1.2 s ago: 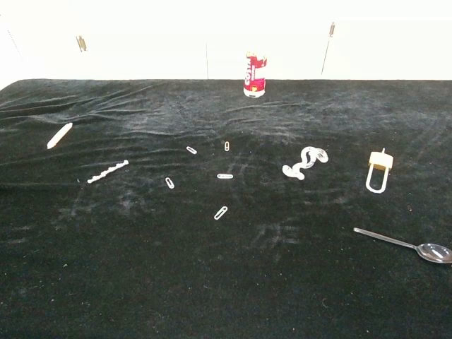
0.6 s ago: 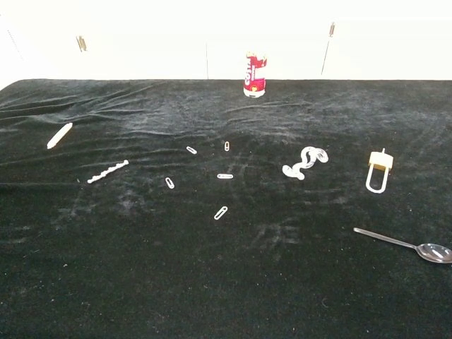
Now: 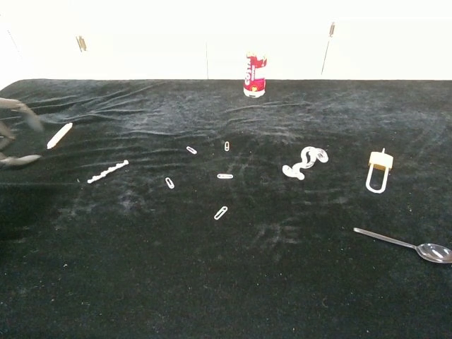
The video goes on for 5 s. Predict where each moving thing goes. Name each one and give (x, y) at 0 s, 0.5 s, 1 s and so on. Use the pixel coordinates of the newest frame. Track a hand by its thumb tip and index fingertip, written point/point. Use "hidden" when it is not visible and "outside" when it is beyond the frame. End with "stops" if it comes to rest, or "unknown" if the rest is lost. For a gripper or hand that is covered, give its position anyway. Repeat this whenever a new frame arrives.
knobbly silver magnetic stick: (108, 172) (108, 172) (108, 172) (107, 170) (105, 155) (123, 152) (157, 163) (155, 177) (149, 176) (85, 134) (85, 144)
small paper clip: (169, 183) (169, 183) (169, 183) (169, 183) (169, 183) (169, 183) (169, 183) (169, 183) (162, 179) (100, 135) (98, 146)
left robot hand: (40, 157)/(41, 130) (109, 172)/(107, 155) (106, 179)/(103, 166) (104, 179)/(99, 173) (100, 163)/(95, 158) (119, 159)/(114, 154) (152, 171)/(148, 165) (149, 184)/(145, 177) (143, 183)/(139, 177) (81, 142)/(74, 137) (78, 152)/(72, 146)

